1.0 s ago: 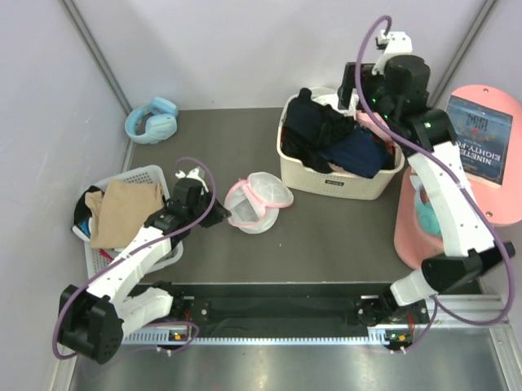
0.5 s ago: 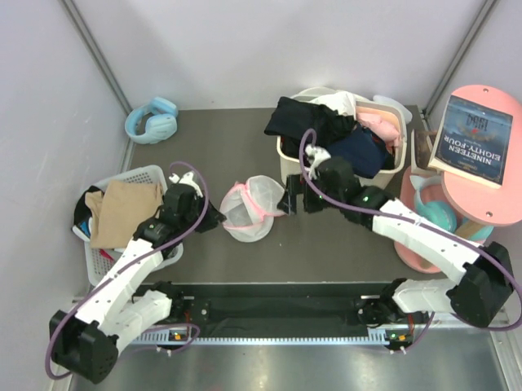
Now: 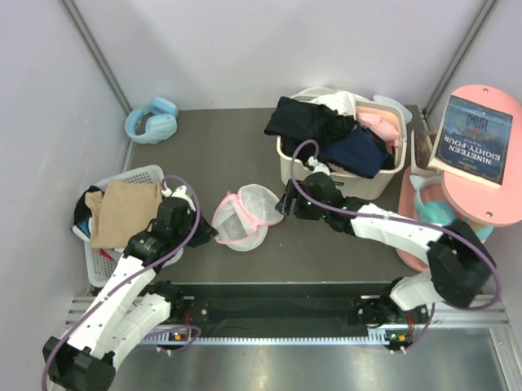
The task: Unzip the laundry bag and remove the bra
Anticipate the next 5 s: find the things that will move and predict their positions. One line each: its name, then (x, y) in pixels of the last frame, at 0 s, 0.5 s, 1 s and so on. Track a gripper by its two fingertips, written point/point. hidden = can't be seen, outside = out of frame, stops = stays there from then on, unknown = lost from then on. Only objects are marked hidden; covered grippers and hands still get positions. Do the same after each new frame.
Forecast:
white mesh laundry bag with pink trim: (246, 217) (245, 218) (244, 218) (244, 218) (250, 217) (253, 213) (258, 206) (260, 206) (265, 205) (271, 208) (270, 211)
robot's left gripper: (216, 232)/(216, 232) (215, 234)/(215, 234) (214, 233)/(214, 233) (213, 233)/(213, 233) (219, 230)/(219, 230) (234, 222)/(234, 222) (243, 215)/(243, 215) (252, 208)/(252, 208) (264, 205)/(264, 205) (258, 203)/(258, 203) (217, 216)/(236, 207)
robot's right gripper: (277, 206)/(296, 209) (269, 205)/(283, 207) (275, 207)/(287, 208) (280, 209)/(281, 209) (290, 201)/(290, 201) (279, 205)/(279, 205) (294, 185)/(294, 185) (279, 199)/(279, 199) (266, 201)/(266, 200) (259, 207)/(259, 207) (257, 215)/(257, 214)

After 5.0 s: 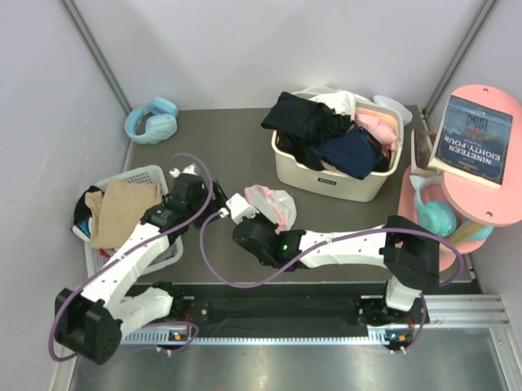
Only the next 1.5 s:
robot's left gripper: (214, 217)/(234, 207) (191, 207)/(215, 192) (188, 197)/(213, 184) (179, 191)/(205, 180)
robot's right gripper: (256, 215)/(256, 214) (241, 223)/(264, 203) (252, 200)/(281, 184) (314, 171)/(345, 170)

